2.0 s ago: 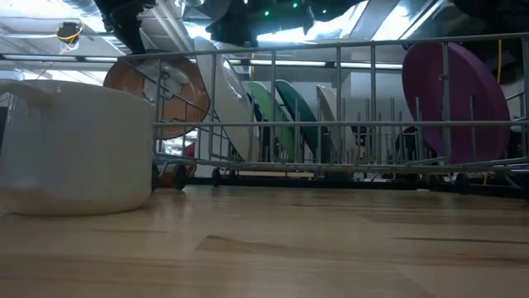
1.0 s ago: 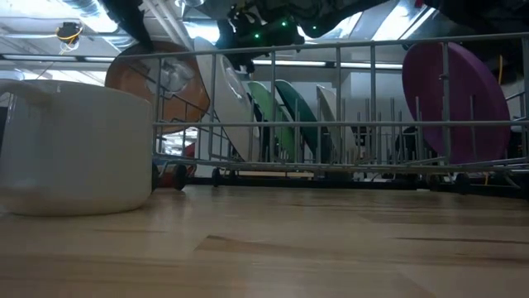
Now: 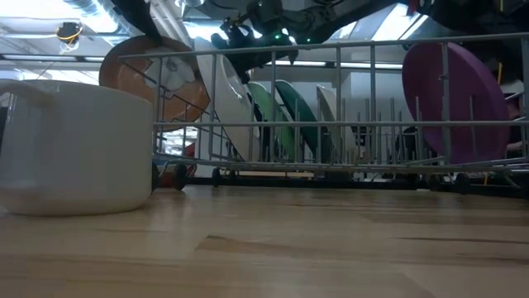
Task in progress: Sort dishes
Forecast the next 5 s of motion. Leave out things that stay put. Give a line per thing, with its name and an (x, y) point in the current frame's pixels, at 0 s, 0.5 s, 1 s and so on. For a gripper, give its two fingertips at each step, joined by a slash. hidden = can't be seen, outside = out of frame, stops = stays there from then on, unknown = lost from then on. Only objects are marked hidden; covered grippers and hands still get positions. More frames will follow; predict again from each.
orange and black plate: (154, 84) (156, 84) (159, 84) (164, 78) (179, 47) (195, 19) (219, 2) (237, 10) (252, 16) (259, 24) (260, 21)
robot's left gripper: (162, 43)/(162, 43) (163, 43)/(163, 43) (163, 41)/(164, 42) (167, 19)/(171, 21) outside outside outside outside outside (215, 4)/(205, 6) (233, 40)/(224, 49)
robot's right gripper: (197, 71)/(202, 74) (197, 68)/(198, 69) (198, 65)/(198, 65) (200, 51)/(201, 51) (207, 29)/(207, 29) outside outside outside/(258, 1) (274, 23)/(274, 24) (281, 31)/(281, 31) (282, 32)/(282, 32)

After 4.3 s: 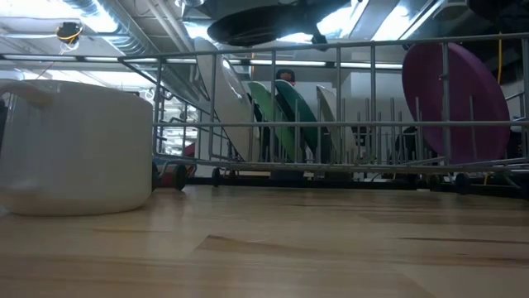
orange and black plate: (259, 25) (259, 22) (260, 20) (262, 14) (265, 11) (265, 11) (265, 12) (265, 12) (264, 12) (249, 7) (253, 2)
robot's left gripper: outside (227, 35)/(218, 41) (236, 34)/(229, 43) (232, 34)/(230, 37) (235, 28)/(235, 28) (234, 23)/(234, 23) (235, 20)/(235, 20) (234, 22)/(234, 22) (233, 23)/(233, 23) (226, 8)/(226, 8) outside
robot's right gripper: (279, 29)/(280, 30) (282, 31)/(282, 32) (281, 28)/(281, 29) (282, 26)/(283, 29) (286, 36)/(288, 40) (287, 37)/(290, 41) (286, 32)/(288, 36) (282, 38)/(288, 48) (281, 39)/(286, 49) (304, 15)/(308, 21) (319, 20)/(323, 26)

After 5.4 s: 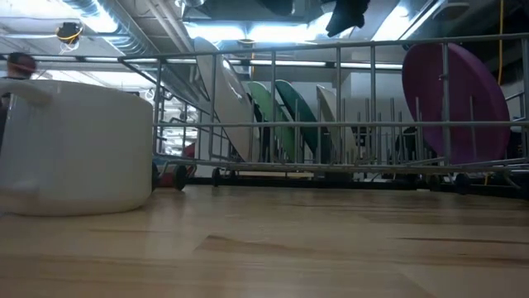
orange and black plate: (271, 0) (279, 9) (284, 19) (276, 33) (272, 57) (271, 85) (272, 101) stops
robot's left gripper: outside outside outside outside outside (268, 29)/(268, 29) (266, 51)/(268, 50) (263, 55)/(271, 47) (254, 44)/(270, 27) (229, 21)/(242, 3) (152, 42)/(159, 36)
robot's right gripper: (328, 26)/(331, 32) (329, 20)/(330, 27) outside/(346, 0) outside outside outside/(424, 14) (440, 48)/(431, 63) stops

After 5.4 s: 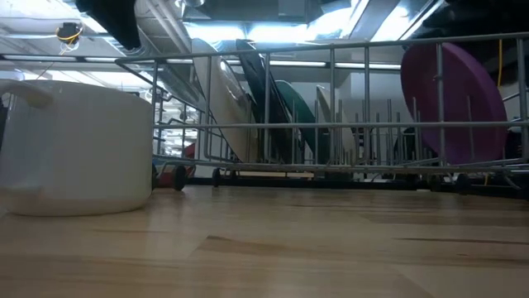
blue plastic plate: (145, 166) (145, 166) (145, 166) (145, 166) (145, 166) (142, 164) (135, 157) (144, 142) (149, 106) (175, 43) (238, 6)
robot's left gripper: (133, 50)/(139, 48) (122, 100)/(129, 105) (120, 135)/(128, 141) (131, 146)/(139, 150) (129, 151)/(136, 155) (129, 162)/(135, 168) (133, 171)/(136, 173) (155, 154)/(155, 154) (167, 108)/(167, 108) (181, 21)/(181, 21) outside
robot's right gripper: (426, 20)/(416, 38) (423, 11)/(413, 27) stops

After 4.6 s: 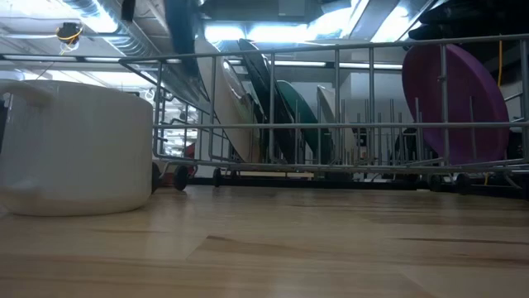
blue plastic plate: (182, 30) (252, 0) (318, 20) (307, 41) (305, 57) (304, 74) (280, 81) (284, 83) (286, 87) (285, 93) (288, 86)
robot's left gripper: outside outside outside outside (298, 10)/(298, 10) (295, 22)/(296, 20) (294, 25)/(297, 17) (299, 21)/(301, 12) (296, 32)/(305, 10) (304, 34)/(311, 16) (308, 26)/(308, 25)
robot's right gripper: (422, 15)/(412, 31) (422, 15)/(412, 31) (422, 16)/(412, 31) (422, 16)/(412, 31) (422, 16)/(412, 31) (423, 20)/(413, 35) (423, 25)/(413, 40) (421, 31)/(412, 45) (432, 22)/(418, 39) (418, 30)/(405, 47) (419, 31)/(406, 48)

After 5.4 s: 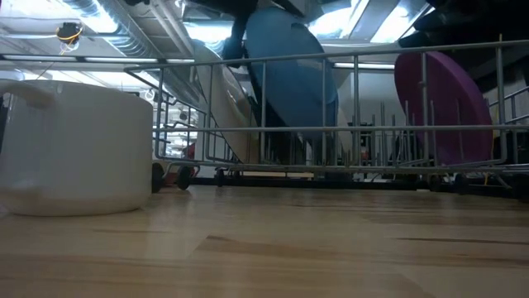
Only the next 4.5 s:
orange and black plate: (269, 104) (279, 103) (279, 103) (276, 104) (274, 105) (273, 105) (272, 106) (271, 106) (270, 107) (267, 108)
blue plastic plate: (292, 78) (308, 77) (306, 92) (311, 95) (316, 99) (319, 102) (317, 103) (314, 104) (312, 105) (315, 108)
robot's left gripper: (303, 19)/(303, 18) (311, 25)/(311, 24) (304, 43)/(306, 40) (303, 48)/(310, 38) (305, 50)/(315, 38) (306, 51)/(317, 42) (302, 54)/(312, 47) (291, 55)/(301, 49) (290, 56)/(299, 50) (291, 61)/(301, 54)

